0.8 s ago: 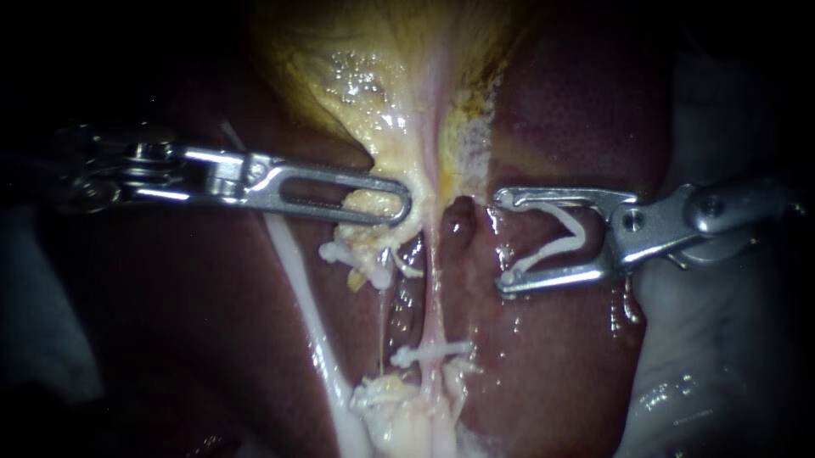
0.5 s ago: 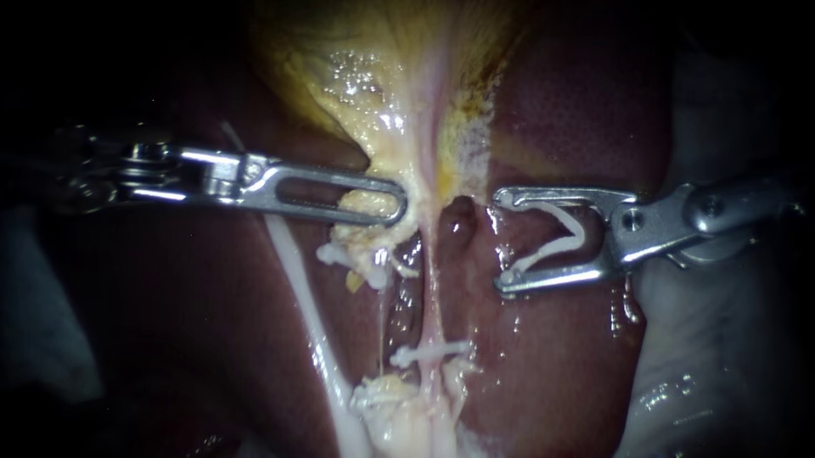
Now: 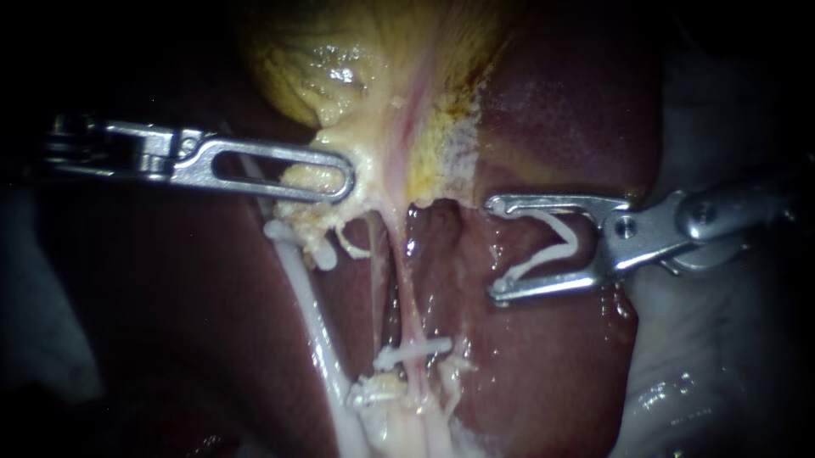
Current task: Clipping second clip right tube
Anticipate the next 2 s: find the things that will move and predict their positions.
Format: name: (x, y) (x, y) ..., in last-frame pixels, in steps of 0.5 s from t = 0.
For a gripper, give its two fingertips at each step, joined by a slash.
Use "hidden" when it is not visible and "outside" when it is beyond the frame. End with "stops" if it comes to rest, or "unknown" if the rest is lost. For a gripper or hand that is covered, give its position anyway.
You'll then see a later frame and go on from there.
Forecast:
white surgical clip: (536, 244) (481, 300) (414, 346) (407, 347) (400, 347)
right gripper: (488, 204)/(492, 296) (439, 271)/(434, 342) (376, 319)/(371, 385) (365, 330)/(363, 374) (355, 340)/(356, 362)

